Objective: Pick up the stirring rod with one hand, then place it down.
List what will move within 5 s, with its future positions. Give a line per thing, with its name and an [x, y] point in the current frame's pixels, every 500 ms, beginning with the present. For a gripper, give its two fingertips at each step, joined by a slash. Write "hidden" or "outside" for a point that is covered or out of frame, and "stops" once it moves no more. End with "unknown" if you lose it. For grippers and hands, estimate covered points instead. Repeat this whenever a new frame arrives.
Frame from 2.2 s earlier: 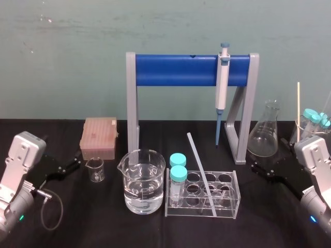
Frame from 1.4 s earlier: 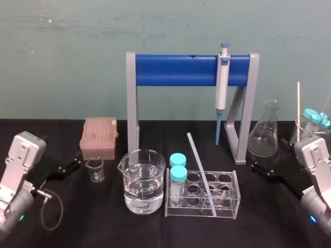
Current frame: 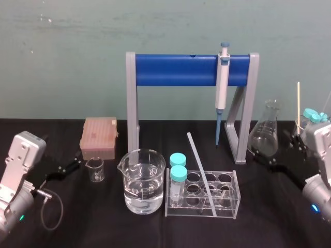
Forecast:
translucent white stirring rod: [202, 175] [202, 175] [202, 175] [202, 175] [202, 175] [202, 172] [203, 165] [203, 158] [208, 144] [217, 118] [226, 92]
robot's right gripper: [253, 144]/[281, 132] [215, 110]/[241, 98] [176, 138]/[199, 124] [173, 152]/[195, 138] [173, 153]/[195, 139] [178, 149]/[190, 141] [185, 147]/[187, 145] [186, 134]/[189, 132] [193, 121]/[195, 120] [216, 61]/[218, 59] [221, 53]/[223, 51]

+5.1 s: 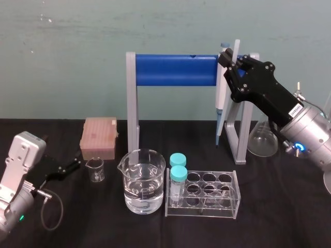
translucent white stirring rod: [228, 87] [228, 90] [227, 92] [226, 94] [224, 97] [221, 107] [217, 137] [213, 148] [209, 160] [206, 171] [203, 173]
robot's right gripper: [221, 53]/[223, 52] [220, 57]/[222, 55] [218, 59]/[221, 57] [217, 60]/[220, 59] [215, 64]/[217, 62] [211, 75]/[213, 73] [206, 108]/[208, 106] [199, 129]/[201, 127] [196, 136]/[198, 134] [193, 144]/[195, 142] [193, 145]/[195, 143]

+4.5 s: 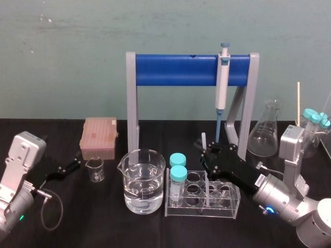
translucent white stirring rod: [206, 171] [203, 173] [201, 175] [198, 177] stops
robot's right gripper: [193, 144]/[195, 142] [193, 145]/[195, 143] [188, 147]/[196, 139] [183, 152]/[200, 134] [221, 120]/[246, 110] [256, 139]/[284, 137] stops

